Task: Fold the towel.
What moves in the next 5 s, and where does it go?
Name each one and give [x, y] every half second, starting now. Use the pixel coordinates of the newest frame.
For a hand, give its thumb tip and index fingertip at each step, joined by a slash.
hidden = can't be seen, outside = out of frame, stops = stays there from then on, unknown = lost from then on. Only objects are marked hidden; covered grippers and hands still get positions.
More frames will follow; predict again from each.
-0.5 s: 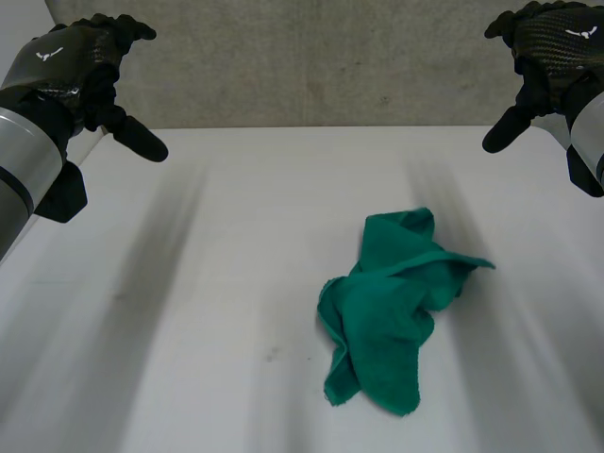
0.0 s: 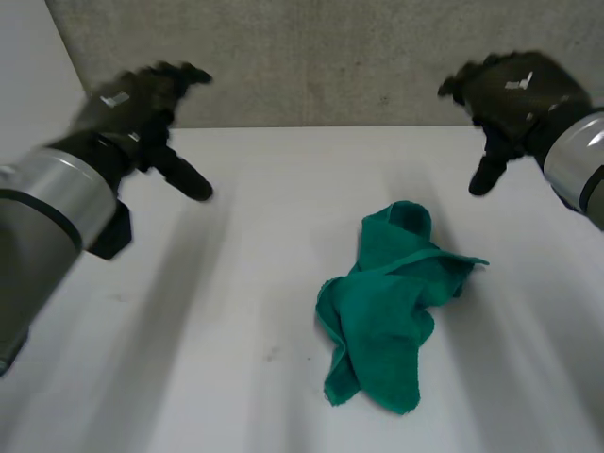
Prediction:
green towel: [388, 302] [364, 224] [340, 146] [332, 183] [343, 251] [344, 270] [342, 283] [335, 287] [335, 287] [337, 284] [332, 271]
left black robot hand: [207, 193]/[209, 78] [215, 157]/[217, 79] [224, 121]/[225, 80] [239, 191]/[244, 175] [254, 242]/[260, 225] [265, 185]/[271, 166] [253, 170]/[259, 152] [227, 186]/[233, 170] [223, 192]/[228, 176] [226, 195]/[231, 179] [229, 201]/[233, 187]
right black robot hand: [476, 191]/[441, 92] [480, 143]/[457, 75] [484, 96]/[473, 59] [480, 142]/[474, 127] [480, 228]/[468, 185] [414, 308]/[391, 224] [377, 392]/[349, 310] [376, 434]/[341, 356] [362, 442]/[327, 369] [363, 408]/[340, 357] [394, 320]/[377, 285]

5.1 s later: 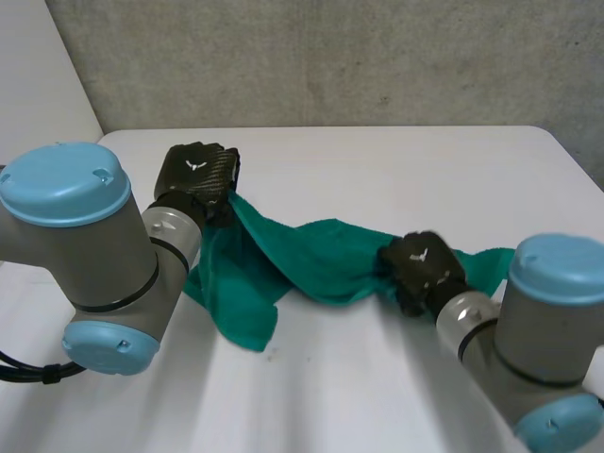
green towel: [330, 268] [334, 268] [338, 268] [333, 237] [323, 185] [322, 234] [325, 250] [324, 240] [320, 182] [317, 89] [319, 127]
left black robot hand: [229, 203]/[233, 189] [233, 226]/[237, 212] [236, 250]/[242, 234] [225, 241]/[231, 225] [204, 209]/[210, 193] [202, 273]/[210, 217] [178, 308]/[197, 258] [160, 276]/[165, 257] [81, 170]/[79, 153] outside outside
right black robot hand: [401, 300]/[385, 268] [430, 280]/[417, 255] [459, 261]/[450, 241] [467, 228]/[460, 211] [462, 187]/[455, 170] [488, 235]/[480, 219] [499, 252]/[492, 236] [509, 247]/[501, 229] [551, 213]/[538, 192] outside outside

